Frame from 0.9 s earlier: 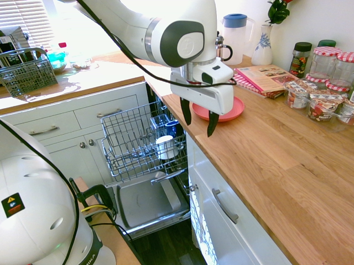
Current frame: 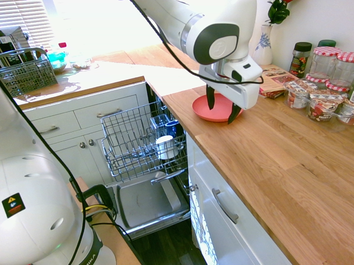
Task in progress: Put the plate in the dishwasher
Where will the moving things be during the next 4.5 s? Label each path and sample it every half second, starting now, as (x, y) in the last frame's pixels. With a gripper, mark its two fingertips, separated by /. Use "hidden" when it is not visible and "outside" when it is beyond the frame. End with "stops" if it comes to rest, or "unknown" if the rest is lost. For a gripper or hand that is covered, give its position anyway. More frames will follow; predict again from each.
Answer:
red plate: (218, 107) (218, 107) (218, 107) (213, 105) (195, 99) (150, 87) (118, 106) (132, 118) (132, 123) (132, 129)
robot gripper: (211, 109)/(228, 124) (215, 111)/(228, 123) (220, 112)/(228, 123) (221, 115)/(224, 121) (208, 104)/(210, 108) (162, 79)/(163, 82) (121, 93)/(123, 94) (127, 105)/(130, 104) (128, 110)/(131, 108) (125, 115)/(129, 113)

